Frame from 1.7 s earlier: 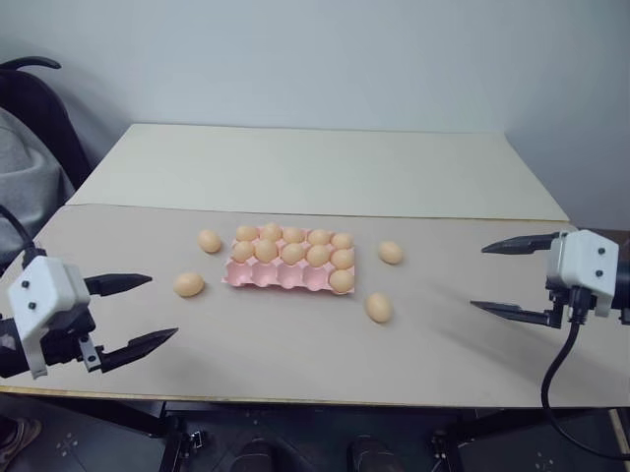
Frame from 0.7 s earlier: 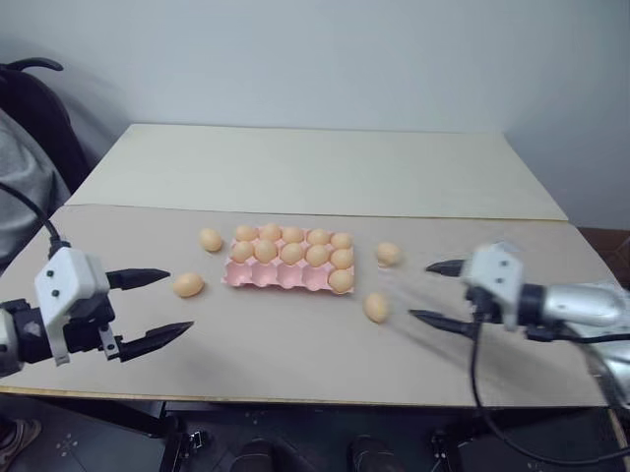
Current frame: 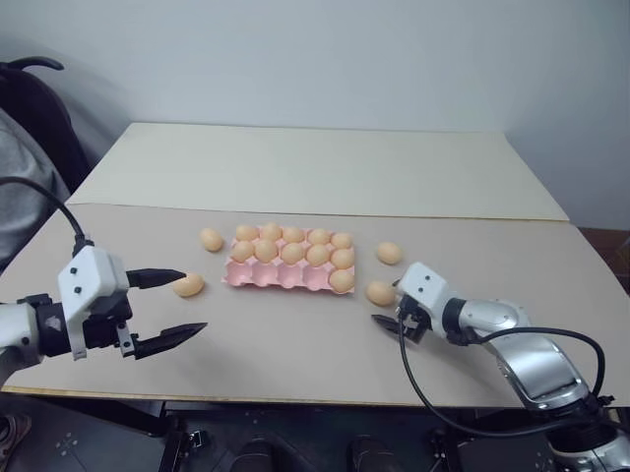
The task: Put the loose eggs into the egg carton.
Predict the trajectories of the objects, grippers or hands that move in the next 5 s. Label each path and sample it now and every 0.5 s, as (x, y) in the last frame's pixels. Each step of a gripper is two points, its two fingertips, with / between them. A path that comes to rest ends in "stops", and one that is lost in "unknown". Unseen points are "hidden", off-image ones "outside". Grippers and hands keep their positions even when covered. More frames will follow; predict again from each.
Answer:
brown egg: (381, 293) (378, 283) (375, 273) (316, 263) (309, 273) stops
brown egg: (389, 253) (387, 252) (385, 252) (384, 251) (386, 252) (385, 252) (383, 252) (384, 251) (383, 250) (381, 248) (335, 255)
left gripper: (187, 275)/(208, 324) (189, 278)/(209, 326) (190, 281)/(211, 329) (180, 296)/(201, 343) (180, 295)/(201, 344) (181, 289)/(202, 337) (182, 281)/(203, 329) (189, 278)/(208, 325) stops
right gripper: (392, 284)/(370, 315) (384, 274)/(366, 298) (376, 264)/(361, 282) (318, 253)/(302, 274) (309, 249)/(293, 283) (381, 258)/(361, 296) (471, 272)/(445, 311) (422, 247)/(398, 278) (392, 236)/(370, 260) (385, 236)/(365, 254) (338, 242)/(320, 261)

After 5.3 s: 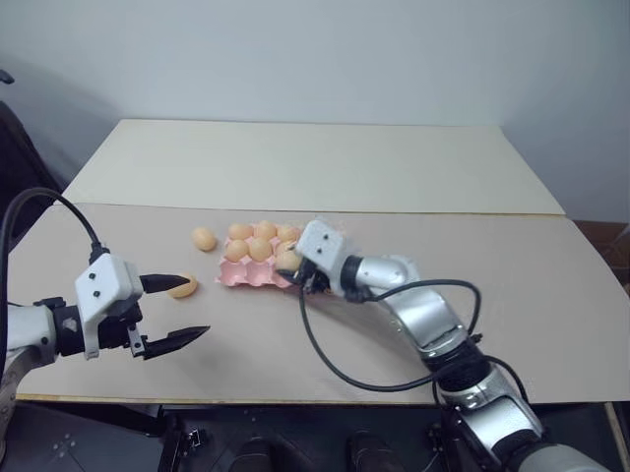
brown egg: (289, 263) (282, 273) (285, 272) (282, 273) (283, 273) (288, 272) (291, 271) stops
brown egg: (181, 285) (180, 285) (183, 285) (180, 286) (181, 286) (187, 284) (195, 280) (222, 275) (249, 270) (267, 264) (266, 263)
left gripper: (190, 280)/(211, 326) (190, 286)/(212, 332) (187, 287)/(209, 333) (184, 286)/(207, 332) (159, 259)/(190, 295) (171, 267)/(200, 294) (197, 261)/(221, 284) (227, 256)/(246, 281) (257, 250)/(271, 277) (272, 243)/(286, 276) (241, 241)/(257, 277)
right gripper: (291, 247)/(275, 270) (286, 254)/(268, 288) (344, 243)/(325, 285) (400, 270)/(386, 319) (397, 274)/(383, 321) (398, 276)/(383, 322) (406, 274)/(389, 320) (410, 275)/(391, 320) (414, 276)/(393, 320) stops

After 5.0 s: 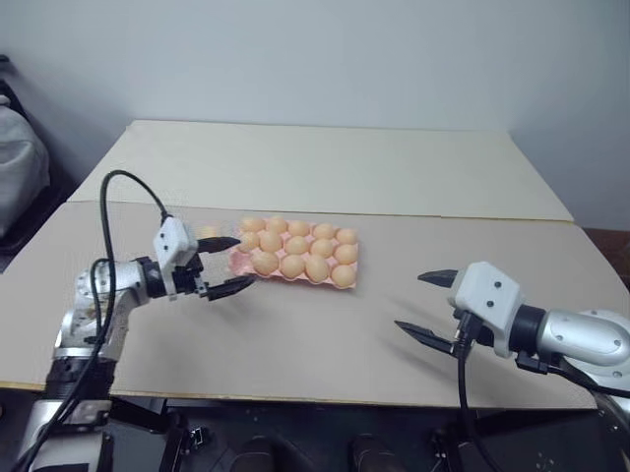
brown egg: (210, 237) (216, 238) (217, 238) (215, 238) (213, 237) (211, 237) (206, 230) (239, 249) (243, 260) stops
left gripper: (241, 241)/(257, 277) (154, 260)/(182, 293) (128, 245)/(166, 267) (178, 226)/(210, 246) (195, 223)/(222, 241) (201, 225)/(224, 239) (199, 222)/(222, 233) (236, 237)/(254, 257) (244, 229)/(265, 257) (215, 252)/(233, 284) (181, 270)/(200, 307)
right gripper: (416, 277)/(395, 321) (419, 278)/(398, 322) (414, 276)/(396, 321) (419, 280)/(399, 323) (424, 278)/(402, 321) (425, 277)/(402, 319) (426, 276)/(404, 319) (425, 276)/(401, 318) (426, 277)/(401, 318) (431, 277)/(406, 318) (438, 275)/(414, 319)

